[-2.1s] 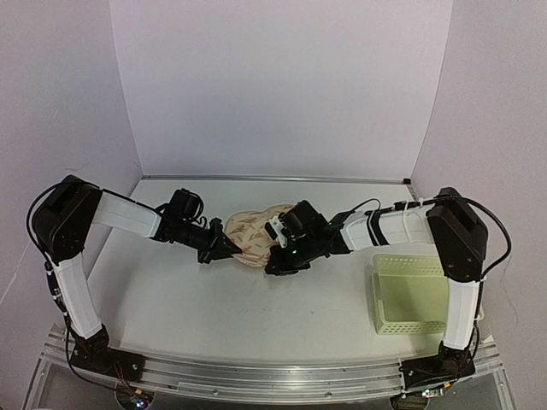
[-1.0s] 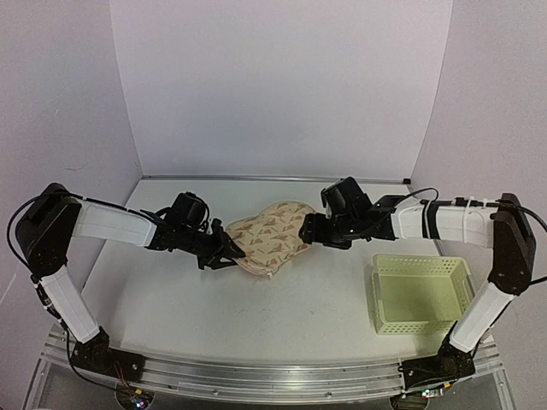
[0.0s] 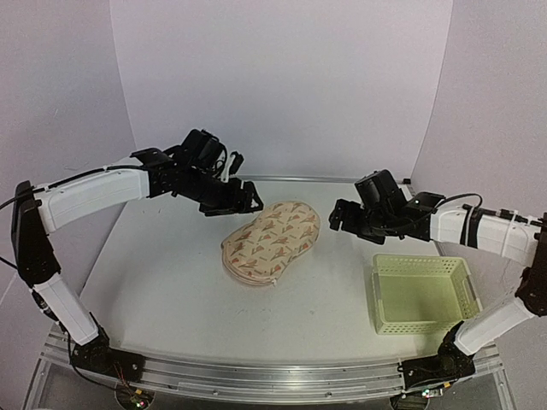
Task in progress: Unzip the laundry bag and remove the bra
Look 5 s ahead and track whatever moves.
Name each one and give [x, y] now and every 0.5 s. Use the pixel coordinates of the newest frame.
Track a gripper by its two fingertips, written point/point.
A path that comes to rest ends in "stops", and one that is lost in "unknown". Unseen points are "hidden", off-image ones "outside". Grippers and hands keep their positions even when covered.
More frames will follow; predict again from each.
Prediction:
peach patterned laundry bag: [270, 243] [270, 243] [270, 243] [270, 242] [266, 243] [251, 250] [239, 248] [234, 250] [244, 261] [259, 270] [259, 270]
robot's left gripper: [235, 211]/[261, 208] [237, 206]/[262, 210] [243, 215]/[262, 217] [257, 222]/[263, 222] [254, 231]/[254, 231] [231, 239]/[231, 239] [221, 217]/[222, 217] [249, 213]/[250, 213] [281, 232]/[287, 231] [288, 239]/[305, 237] [261, 213]/[283, 211]
robot's right gripper: [331, 218]/[362, 228] [365, 226]/[397, 240] [373, 245]/[404, 263] [370, 252]/[402, 268] [369, 252]/[400, 267] [363, 248]/[396, 261] [362, 248]/[395, 261] [364, 244]/[397, 257] [370, 248]/[402, 262] [370, 248]/[402, 264] [364, 252]/[393, 268]

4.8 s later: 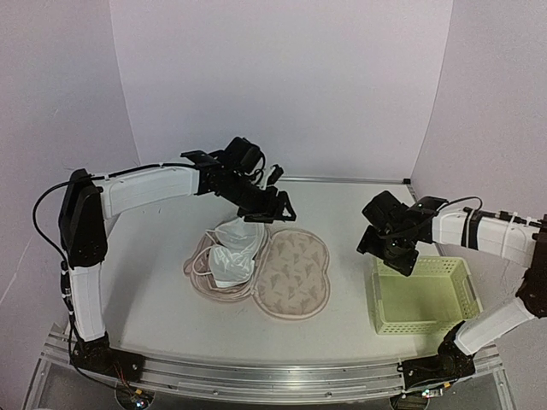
green plastic basket: [424, 294] [424, 294] [427, 294] [430, 295] [430, 295] [428, 285] [416, 264] [389, 245] [359, 237] [352, 233] [352, 233]
robot's left gripper: [274, 220]/[295, 219] [246, 212]/[267, 209] [236, 212]/[258, 210] [232, 212]/[253, 211] [231, 212]/[253, 211] [228, 212]/[250, 212] [218, 207]/[240, 206] [211, 209]/[234, 207] [208, 208]/[231, 206] [203, 214]/[227, 213] [190, 222]/[214, 221]
robot's right gripper: [367, 249]/[398, 265] [368, 252]/[391, 272] [384, 252]/[399, 274] [394, 248]/[406, 271] [401, 249]/[406, 263] [395, 254]/[395, 254] [377, 247]/[378, 248] [351, 249]/[353, 250] [337, 257]/[339, 257] [330, 247]/[343, 244] [292, 221]/[307, 221]

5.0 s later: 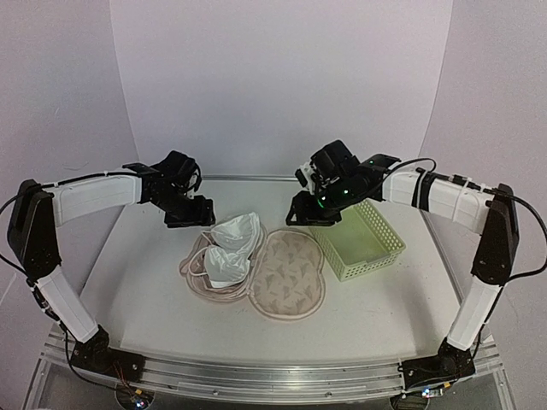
white satin bra: [230, 250] [230, 250] [230, 250] [230, 250] [230, 250] [230, 250] [229, 248] [229, 248] [240, 241] [264, 216] [296, 189]
robot's left gripper: [189, 223]/[213, 222] [186, 246]/[207, 244] [196, 249]/[209, 247] [200, 257]/[209, 255] [202, 257]/[210, 255] [203, 258]/[210, 257] [203, 259]/[210, 258] [202, 260]/[212, 258] [195, 220]/[215, 215] [170, 189]/[194, 184] [166, 187]/[191, 181]
robot's right gripper: [288, 222]/[303, 223] [253, 251]/[266, 256] [239, 249]/[253, 256] [239, 249]/[251, 257] [239, 253]/[251, 260] [238, 248]/[247, 253] [235, 252]/[245, 258] [240, 253]/[240, 253] [240, 228]/[241, 228] [245, 201]/[246, 201] [305, 148]/[305, 149]

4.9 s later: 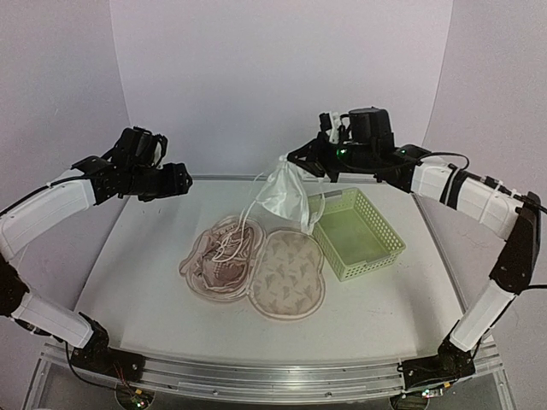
white satin bra: [283, 196] [338, 166] [368, 145] [386, 148] [365, 205] [348, 226] [346, 236] stops
robot's left gripper: [165, 187]/[190, 182] [168, 189]/[193, 184] [169, 188]/[194, 183] [169, 188]/[194, 183] [170, 190]/[195, 185] [170, 190]/[195, 185] [170, 189]/[195, 184] [170, 189]/[195, 184] [169, 191]/[195, 187] [169, 197]/[194, 193] [179, 227]/[202, 225]
robot's right gripper: [290, 157]/[291, 158] [347, 136]/[347, 136] [383, 99]/[383, 100] [398, 104]/[399, 104] [370, 176]/[371, 176] [341, 202]/[342, 202] [337, 224]/[338, 224] [363, 231]/[374, 231] [378, 184]/[396, 188] [316, 183]/[336, 187] [265, 224]/[285, 231]

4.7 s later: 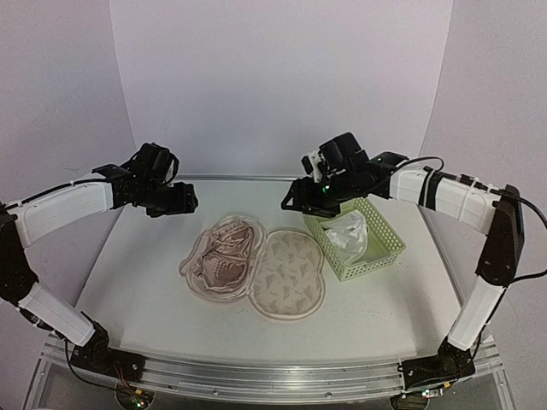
pink bra: [226, 257] [226, 257] [226, 257] [226, 257] [226, 258] [228, 259] [235, 248] [265, 223] [311, 188] [351, 175] [354, 204]
robot's left gripper: [172, 207]/[196, 204] [184, 241]/[204, 240] [196, 255]/[207, 254] [203, 259]/[209, 258] [207, 262]/[212, 262] [203, 256]/[216, 255] [193, 211]/[212, 209] [176, 194]/[196, 190] stops
robot's right gripper: [283, 205]/[304, 210] [256, 235]/[275, 244] [244, 246]/[260, 257] [237, 250]/[249, 259] [237, 255]/[241, 259] [240, 259]/[241, 259] [237, 231]/[237, 232] [255, 200]/[255, 200] [307, 157]/[307, 158] [356, 148]/[357, 149] [362, 180]/[362, 180]

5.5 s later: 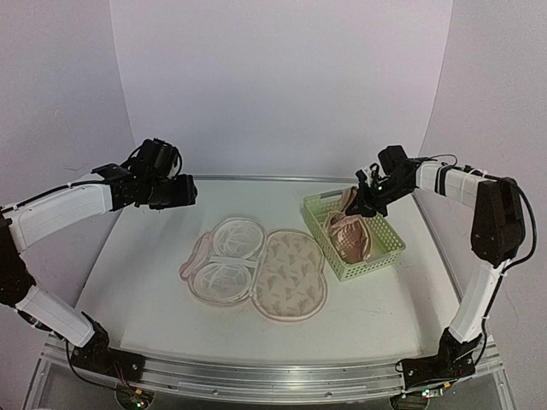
pink bra: [349, 230] [349, 232] [351, 234] [351, 233] [351, 233] [355, 232] [363, 229] [374, 225] stops
green plastic basket: [352, 233] [352, 233] [352, 233] [352, 233] [352, 233] [355, 232] [360, 229] [369, 224] stops
robot's left gripper: [175, 196]/[195, 192] [175, 198]/[195, 195] [176, 199]/[196, 196] [181, 205]/[201, 203] [191, 220]/[210, 219] [196, 226]/[214, 225] [195, 229]/[213, 228] [195, 229]/[213, 228] [196, 232]/[214, 231] stops
robot's right gripper: [348, 213]/[348, 213] [348, 214]/[352, 215] [365, 205]/[378, 207] [352, 185]/[368, 188] [315, 215]/[331, 218] [306, 250]/[322, 250] [320, 246]/[337, 245] [333, 246]/[350, 245] [317, 256]/[333, 258] [317, 263]/[331, 266] [316, 266]/[327, 269]

